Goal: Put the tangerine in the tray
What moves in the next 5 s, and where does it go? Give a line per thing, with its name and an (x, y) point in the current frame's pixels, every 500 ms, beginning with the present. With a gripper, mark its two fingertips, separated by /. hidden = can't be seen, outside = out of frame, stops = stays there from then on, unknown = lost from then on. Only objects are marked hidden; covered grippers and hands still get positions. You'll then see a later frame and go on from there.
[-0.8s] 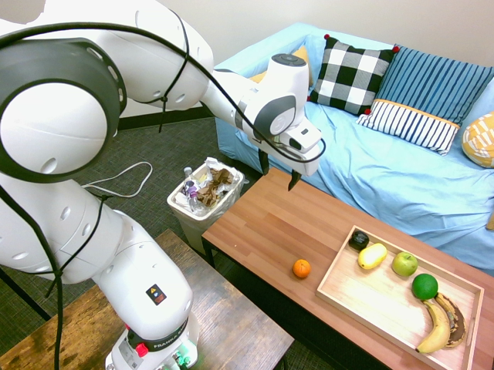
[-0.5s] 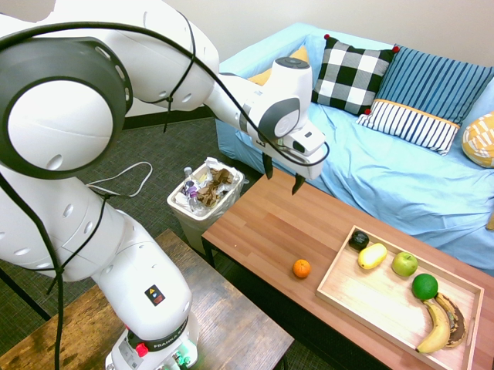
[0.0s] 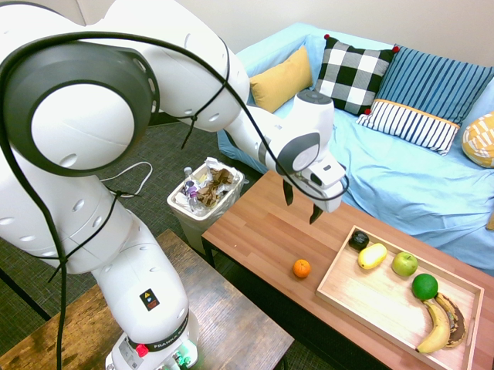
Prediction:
orange tangerine: (302, 268) (302, 268) (302, 268) (302, 268) (302, 268) (302, 268) (336, 251) (361, 271) (384, 298) (381, 297) (380, 298)
gripper: (313, 222)/(293, 205) (311, 261)/(295, 241) (312, 270)/(298, 251) (310, 273)/(296, 255) (308, 274)/(294, 255) (308, 273)/(298, 259) (331, 252)/(323, 243) (390, 286)/(382, 274) (389, 303)/(383, 291) (387, 302)/(381, 290) (385, 306)/(378, 290)

